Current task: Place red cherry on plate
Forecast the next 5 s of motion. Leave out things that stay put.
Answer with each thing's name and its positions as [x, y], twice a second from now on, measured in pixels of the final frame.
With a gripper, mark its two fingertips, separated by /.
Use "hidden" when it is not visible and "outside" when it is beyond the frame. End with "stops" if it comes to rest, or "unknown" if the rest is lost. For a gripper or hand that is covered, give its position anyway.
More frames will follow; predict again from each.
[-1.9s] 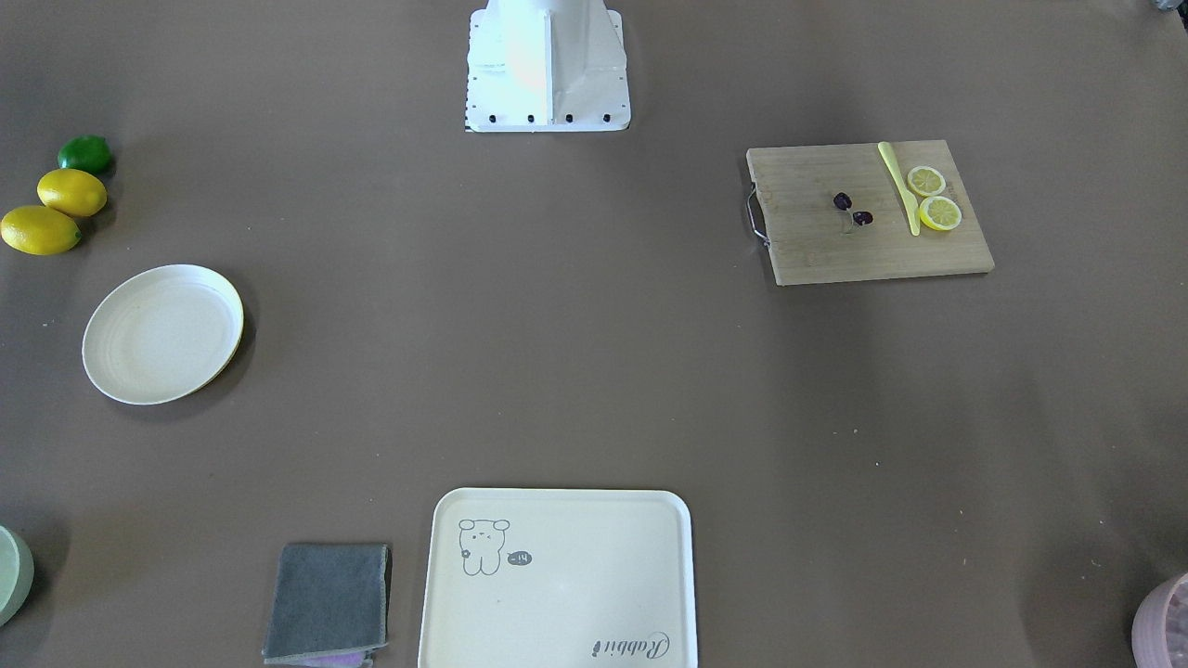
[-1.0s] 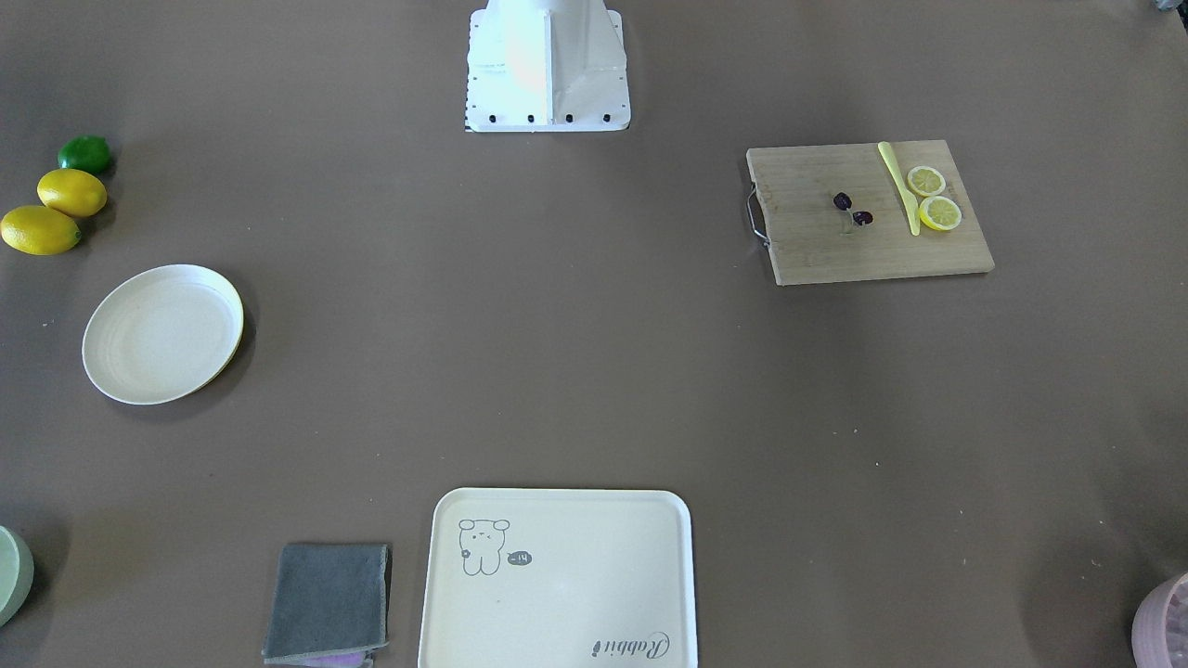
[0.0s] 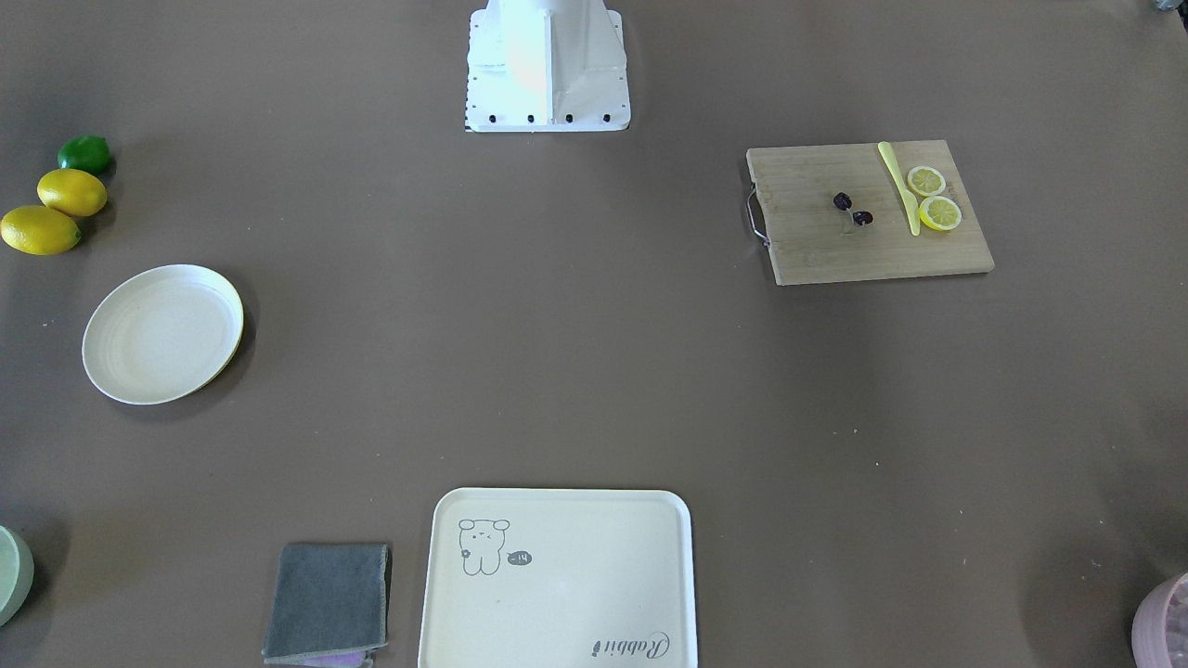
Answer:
round white plate: [163, 334] [163, 334] [163, 334] [196, 336] [259, 341] [326, 344] [467, 327] [530, 317] [557, 312] [579, 308] [579, 308]
robot's left gripper: outside outside outside outside outside outside outside outside outside [1138, 221]/[1080, 191] [981, 231]/[922, 209]
robot's right gripper: outside outside [69, 328]/[18, 326] [74, 329]/[64, 329] [95, 331]/[92, 331] [231, 330]/[229, 330] [433, 304]/[430, 303] [505, 291]/[502, 291] [509, 305]/[487, 303] [368, 339]/[294, 336] [67, 340]/outside

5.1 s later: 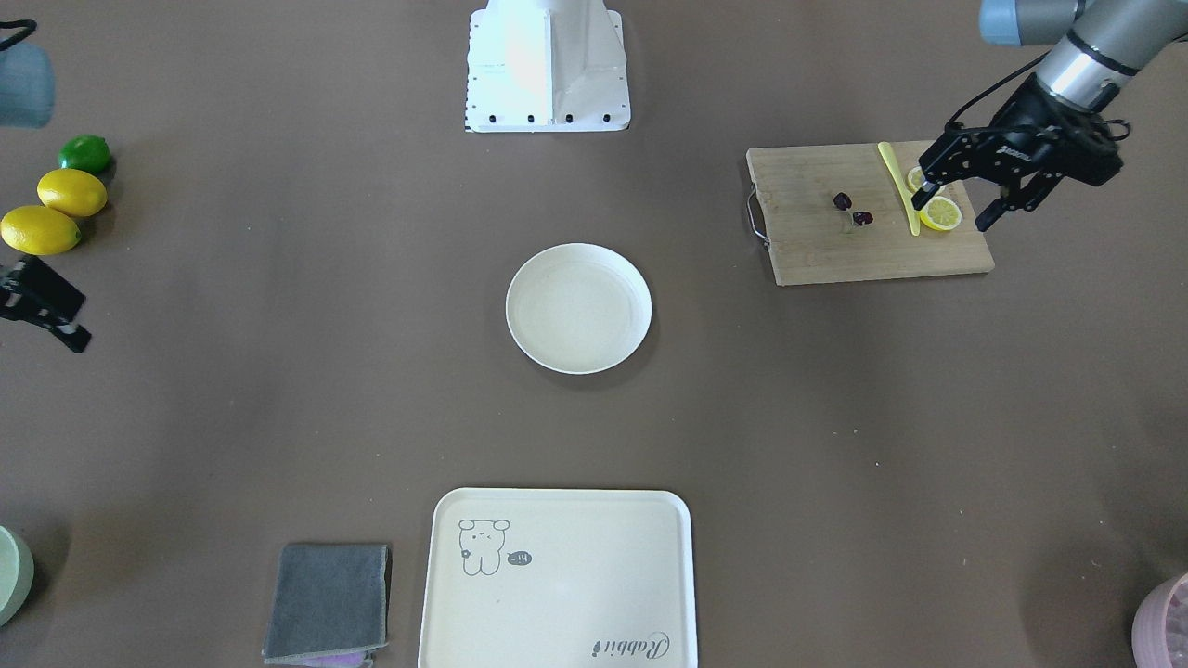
pair of dark red cherries: [852, 212] [852, 212] [852, 211] [850, 211] [847, 210] [839, 212] [817, 216] [749, 229] [679, 243] [588, 285] [571, 288]
robot's left gripper: [968, 232]/[908, 212] [932, 236]/[877, 221] [877, 224]/[828, 212] [867, 217]/[822, 206] [855, 211]/[815, 201] [848, 210]/[815, 202] [833, 208]/[827, 207] [802, 207]/[796, 205] [683, 230]/[677, 228] [590, 255]/[582, 252] [655, 280]/[593, 265]
robot's right gripper: [27, 335]/outside outside outside outside outside outside outside outside outside outside outside

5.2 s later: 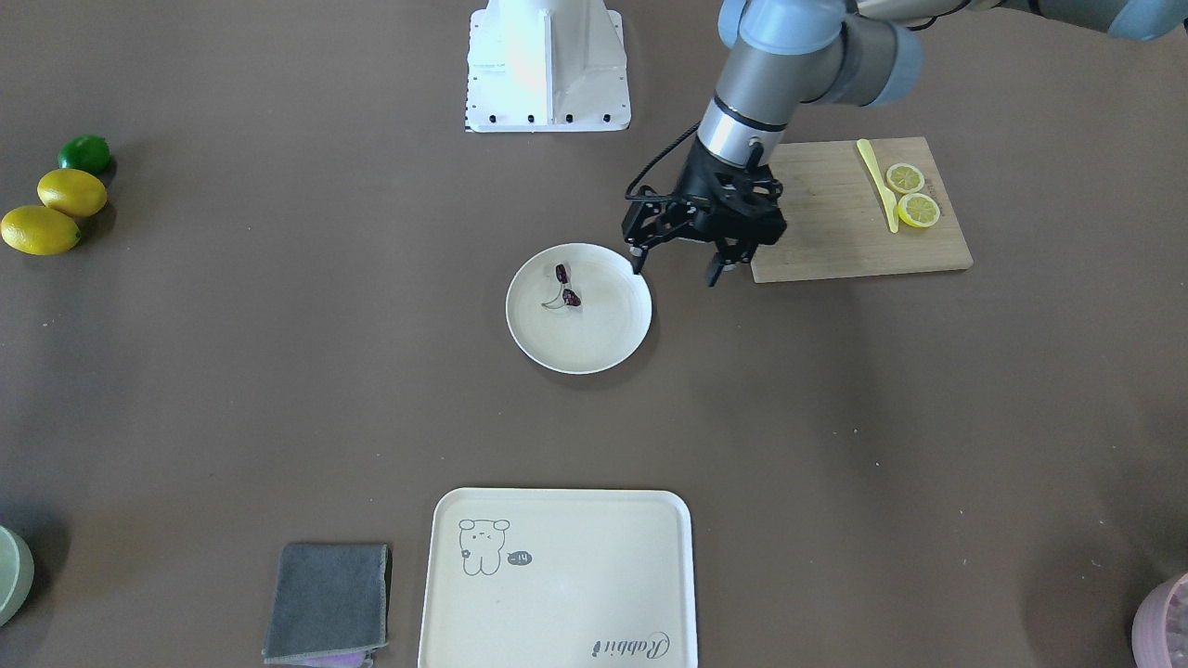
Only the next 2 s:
robot's left gripper: [721, 284]/[651, 271] [1025, 276]/[927, 266] outside outside outside

